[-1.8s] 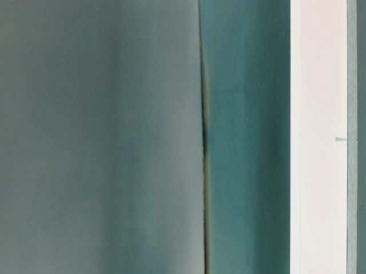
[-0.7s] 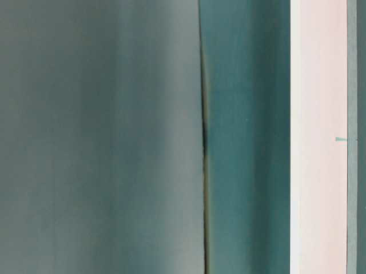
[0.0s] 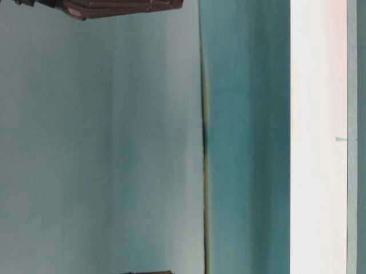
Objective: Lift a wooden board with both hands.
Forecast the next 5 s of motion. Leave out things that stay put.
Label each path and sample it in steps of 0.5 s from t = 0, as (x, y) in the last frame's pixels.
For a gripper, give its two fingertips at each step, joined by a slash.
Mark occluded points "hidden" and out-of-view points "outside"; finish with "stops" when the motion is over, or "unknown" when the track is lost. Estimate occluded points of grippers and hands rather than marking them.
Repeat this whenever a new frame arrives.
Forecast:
white wooden board: (319, 139) (319, 139) (319, 139) (319, 139) (319, 139) (319, 139) (308, 136) (298, 134) (236, 141) (162, 143) (95, 143)
right gripper: (182, 5)/(182, 1) (200, 1)/(198, 0) (249, 3)/(246, 0) (271, 8)/(268, 0) (311, 4)/(306, 0) (320, 7)/(316, 2) (316, 4)/(313, 1) (312, 0)/(310, 0) (252, 0)/(250, 0) (179, 0)/(177, 0) (112, 0)/(110, 0)
left gripper: (173, 273)/(172, 273) (209, 272)/(207, 273) (267, 268)/(267, 273) (286, 269)/(286, 273) (314, 273)/(312, 273) (321, 273)/(319, 273) (308, 273)/(306, 273) (295, 273)/(293, 273) outside outside outside

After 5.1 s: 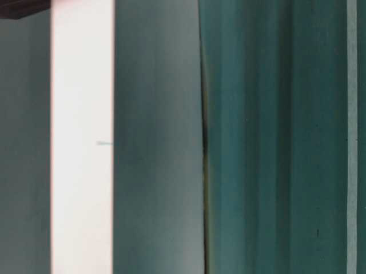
white wooden board: (82, 143) (13, 146) hidden hidden hidden hidden (61, 143) (162, 144) (231, 144) (267, 145) (302, 145)
right gripper: (98, 0)/(97, 0) outside outside outside outside outside (79, 0)/(77, 0) (181, 0)/(180, 0) (248, 2)/(247, 1) (284, 2)/(282, 1) (320, 2)/(318, 1)

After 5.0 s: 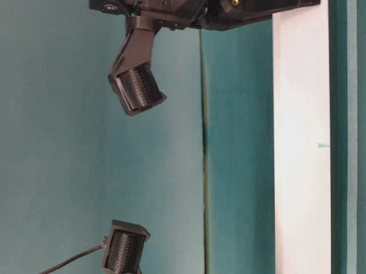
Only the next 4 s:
white wooden board: (302, 145) (313, 142) (316, 140) stops
right gripper: (320, 2)/(318, 1) (331, 0)/(329, 0) (334, 0)/(332, 0) (333, 0)/(329, 0) (333, 0)/(327, 0) (283, 1)/(281, 0) (183, 11)/(195, 0) outside outside

